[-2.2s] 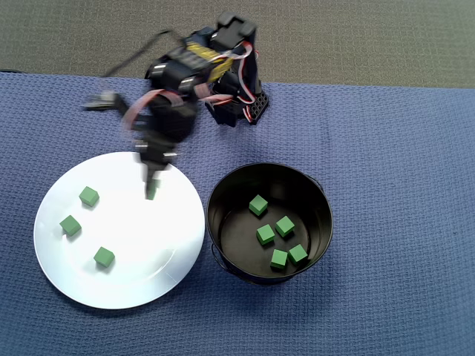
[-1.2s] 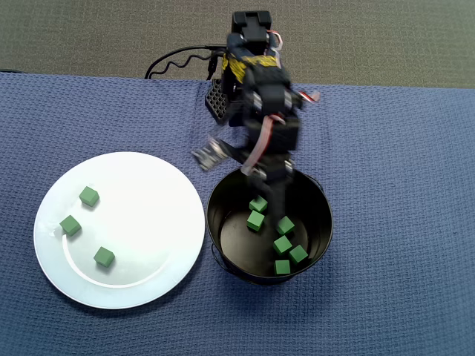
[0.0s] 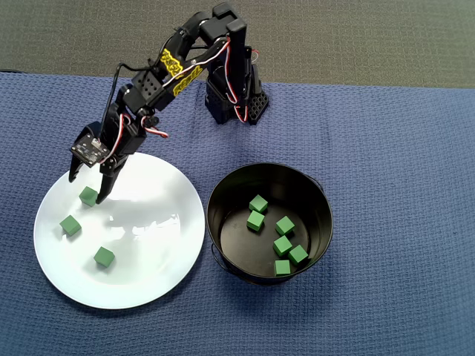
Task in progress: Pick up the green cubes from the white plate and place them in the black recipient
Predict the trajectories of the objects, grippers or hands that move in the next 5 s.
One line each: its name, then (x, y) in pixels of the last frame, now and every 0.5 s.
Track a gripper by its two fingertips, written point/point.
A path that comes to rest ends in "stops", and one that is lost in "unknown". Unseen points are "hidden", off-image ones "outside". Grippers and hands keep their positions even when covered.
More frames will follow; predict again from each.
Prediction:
green cube: (89, 196) (89, 196) (89, 196) (90, 197) (88, 196) (98, 191) (155, 199) (247, 232) (262, 236) (258, 234) (258, 234)
gripper: (69, 185)/(84, 198) (77, 189)/(92, 202) (82, 192)/(98, 206) (79, 194)/(94, 207) (81, 194)/(83, 196) (81, 194)/(83, 196) (171, 192)/(172, 194) (257, 213)/(260, 216) (202, 214)/(220, 226) (80, 221)/(96, 236) (83, 248)/(101, 261)

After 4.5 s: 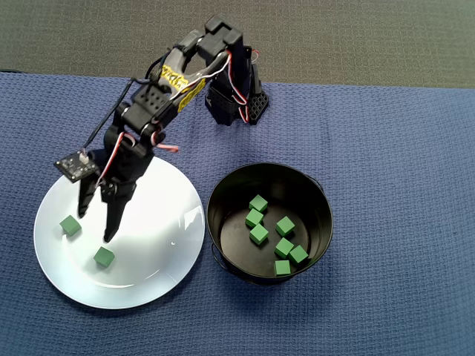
green cube: (104, 257) (104, 257) (104, 257) (103, 256) (101, 256) (120, 220) (229, 201) (267, 209) (282, 222) (298, 236) (298, 236)
gripper: (80, 221)/(96, 236) (83, 248)/(101, 261) (91, 258)/(108, 270) (93, 260)/(110, 271) (93, 257)/(96, 259) (102, 226)/(104, 228) (227, 197)/(229, 199) (287, 206)/(311, 218) (140, 200)/(140, 201) (56, 211)/(70, 226) (48, 218)/(66, 235)

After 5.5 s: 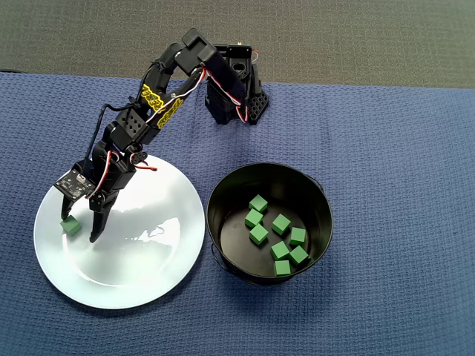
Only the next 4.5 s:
green cube: (70, 225) (74, 229) (73, 228) (81, 219) (144, 189) (244, 192) (277, 219) (284, 224) stops
gripper: (62, 223)/(79, 238) (65, 225)/(82, 240) (66, 228)/(71, 233) (67, 223)/(69, 225) (134, 186)/(135, 188) (253, 198)/(254, 200) (275, 198)/(289, 217) (246, 159)/(247, 160) (231, 157)/(231, 157) (228, 160)/(228, 160)

